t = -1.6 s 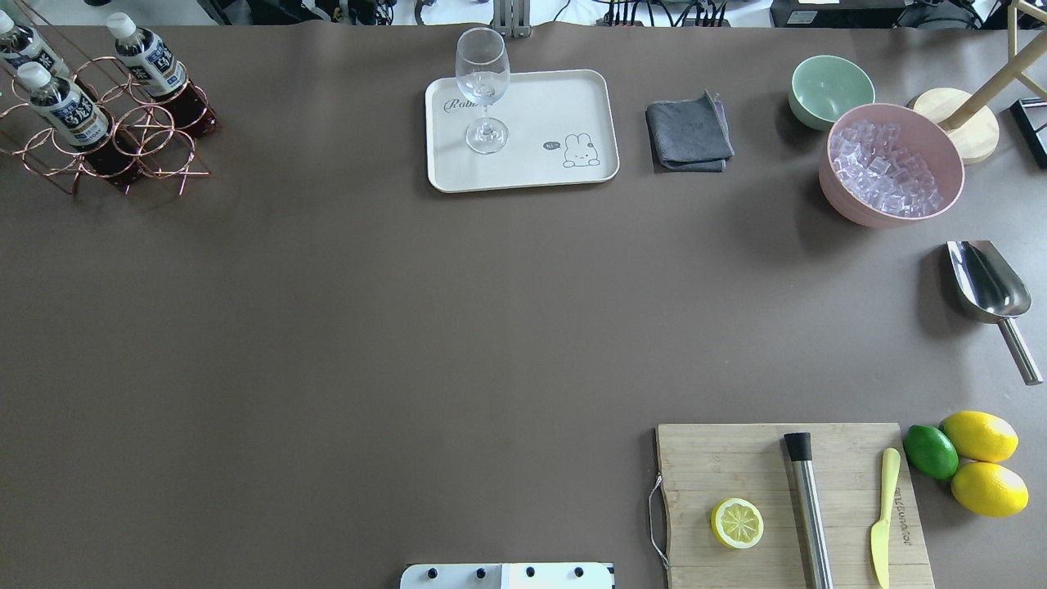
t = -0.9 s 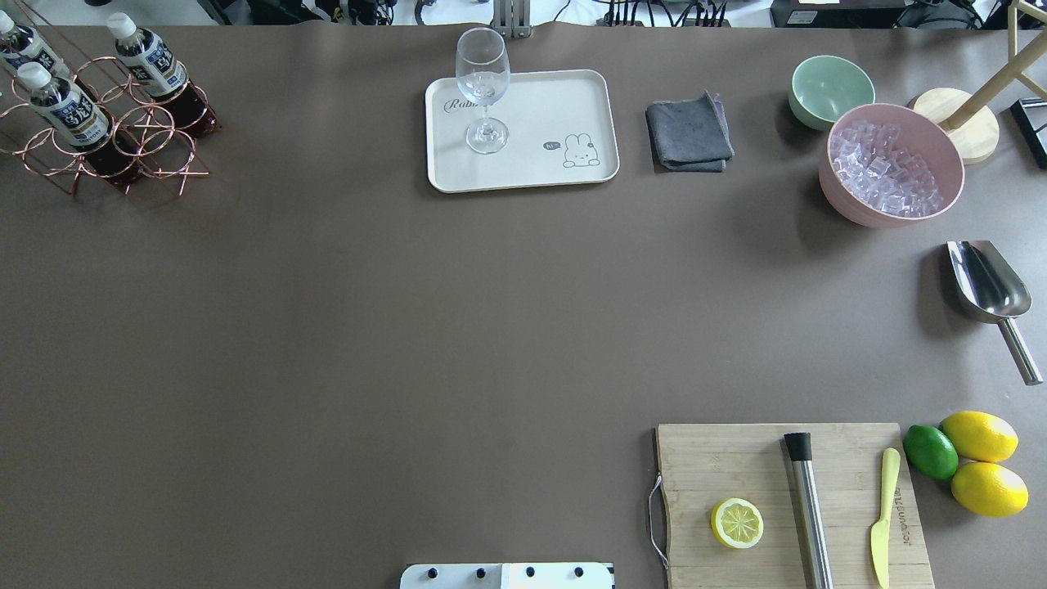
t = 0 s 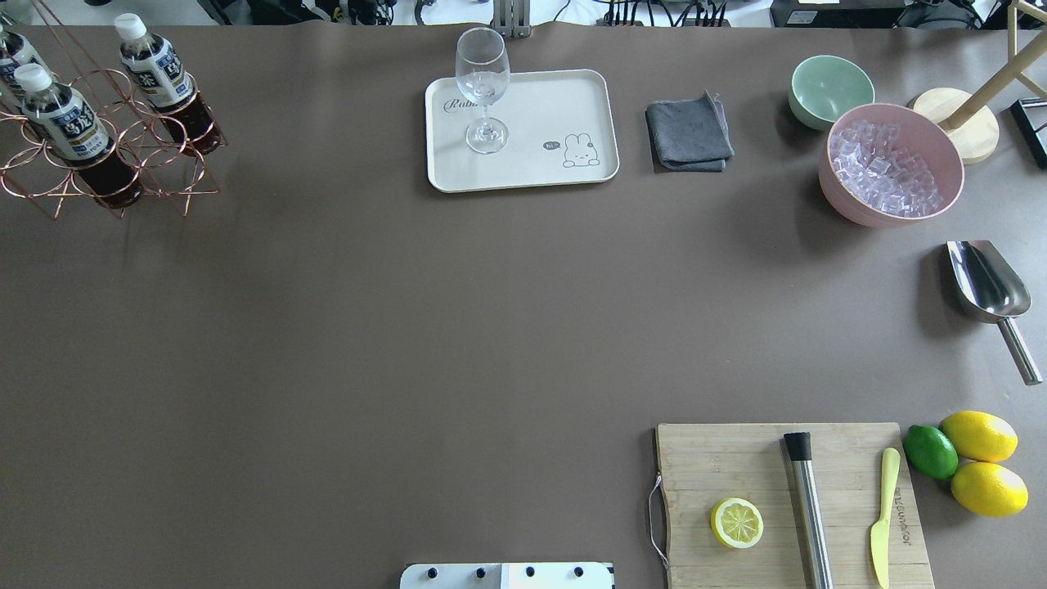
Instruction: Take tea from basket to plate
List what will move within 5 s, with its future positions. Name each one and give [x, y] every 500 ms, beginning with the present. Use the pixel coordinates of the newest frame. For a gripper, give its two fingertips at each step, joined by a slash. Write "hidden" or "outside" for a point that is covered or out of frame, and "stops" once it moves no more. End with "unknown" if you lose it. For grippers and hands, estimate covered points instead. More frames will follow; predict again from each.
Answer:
copper wire basket: [105, 131] [213, 192] [365, 255] [508, 304] [552, 357] [533, 349] stops
tea bottle with white cap: [168, 87] [283, 137] [431, 194] [573, 253] [619, 313] [598, 305] stops
tea bottle with white cap: [82, 139] [201, 209] [363, 270] [499, 327] [539, 382] [520, 371] stops
tea bottle with white cap: [29, 79] [136, 152] [284, 219] [433, 259] [477, 310] [458, 299] [455, 314] stops
robot's left gripper: outside [105, 62]/[102, 40] [323, 130]/[320, 109] [494, 231]/[492, 210] [540, 289]/[539, 268] [534, 294]/[533, 274] [522, 297]/[521, 276] stops
robot's right gripper: outside outside outside outside outside outside [975, 235]/[1006, 209] [829, 209]/[850, 167] [748, 186]/[764, 134] [729, 215]/[731, 153] [709, 261]/[703, 193]

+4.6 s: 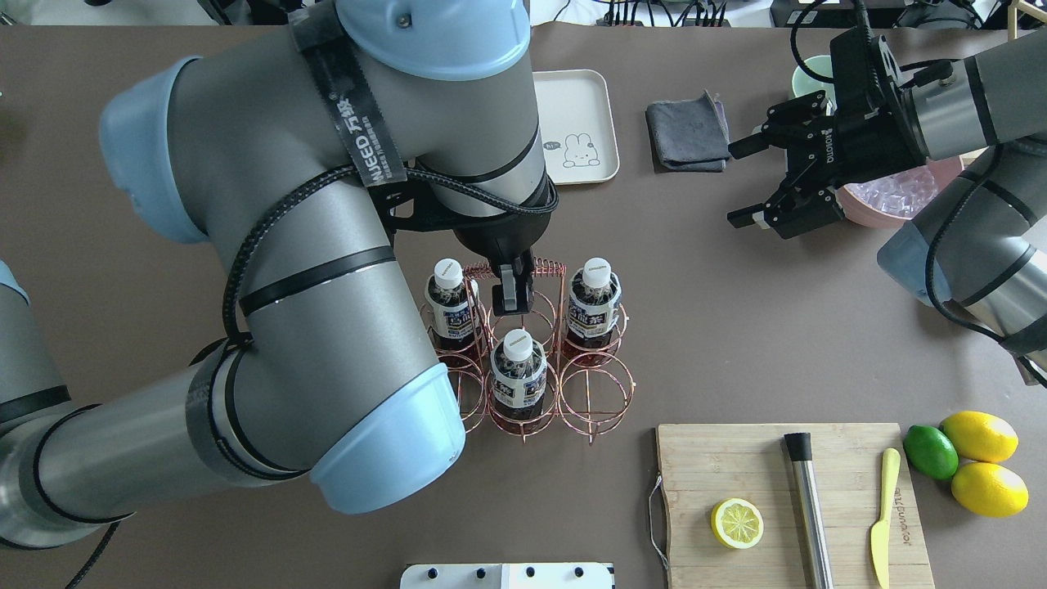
tea bottle with white cap: [592, 309] [593, 310] [593, 310] [594, 311] [594, 311] [594, 312] [597, 303] [602, 286] [597, 233] [616, 129] [632, 32]
robot's right gripper: [729, 218]/[730, 155] [703, 269]/[696, 201] [641, 313]/[636, 244] [613, 319]/[613, 251] [596, 307]/[598, 244] [587, 306]/[588, 257] [586, 290]/[586, 265] [598, 262]/[599, 236] [595, 191]/[597, 166] [630, 53]/[637, 28] outside

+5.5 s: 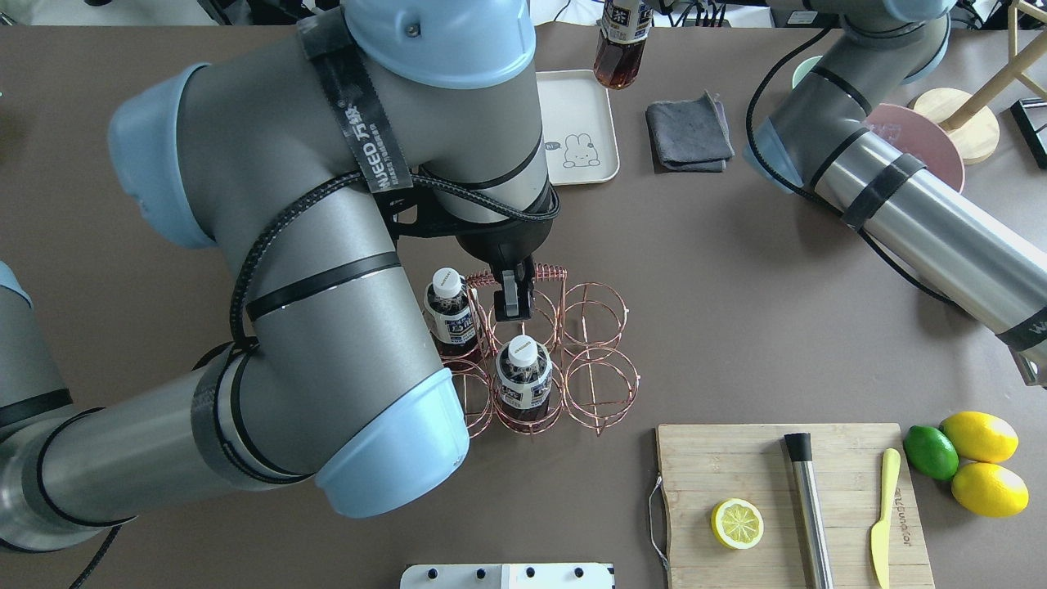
copper wire basket: [533, 352] [533, 352] [533, 353] [532, 339] [530, 315] [529, 290] [409, 246] [278, 201] [170, 160] [141, 139] [112, 118]
tea bottle with white cap: [625, 21] [597, 51] [579, 78] [573, 87] stops
tea bottle with white cap: [523, 381] [523, 381] [525, 382] [524, 368] [521, 343] [519, 318] [397, 271] [262, 223] [150, 179] [114, 154] [78, 129]
tea bottle with white cap: [453, 314] [453, 314] [453, 315] [453, 301] [453, 277] [453, 253] [334, 203] [203, 151] [96, 108] [71, 93] [47, 78]
robot's left gripper: [522, 297]/[521, 276] [522, 297]/[521, 276] [523, 300]/[522, 280] [524, 303]/[524, 282] [524, 301]/[524, 281] [497, 242]/[496, 221] [411, 163]/[412, 142] [231, 106]/[235, 86] [1, 31]/[8, 14] outside outside
robot's right gripper: outside [586, 8]/outside [568, 37]/[583, 22] [561, 52]/[576, 38] [560, 56]/[576, 41] [553, 64]/[594, 25] [562, 51]/[604, 10] [593, 34]/outside [623, 51]/[660, 11] [666, 72]/[707, 44] [778, 163]/[822, 151]

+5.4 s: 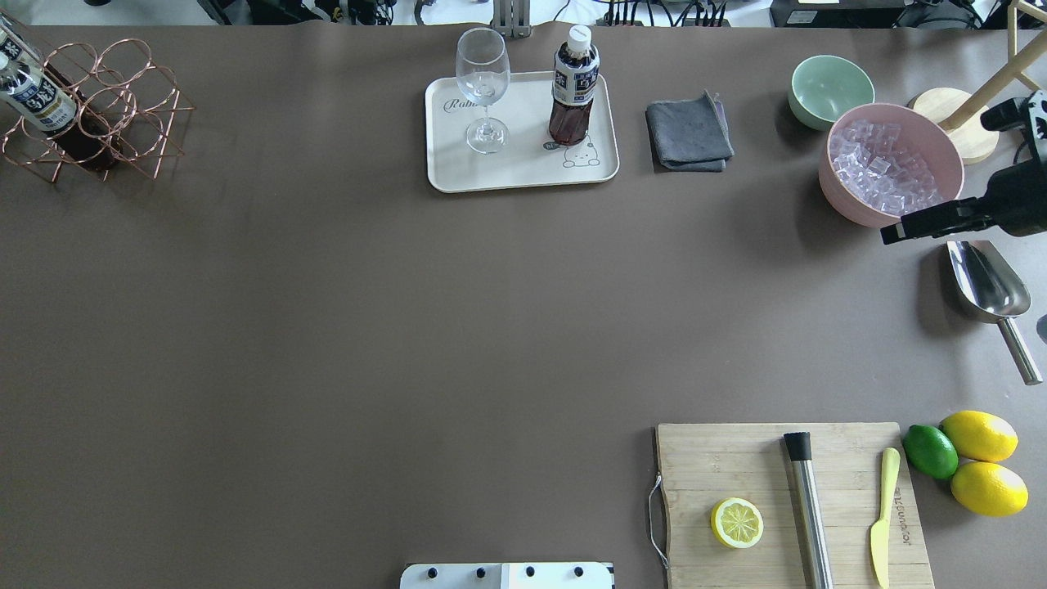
robot's right gripper: [880, 236]/[925, 230] [980, 249]/[1030, 257] outside outside outside outside stops

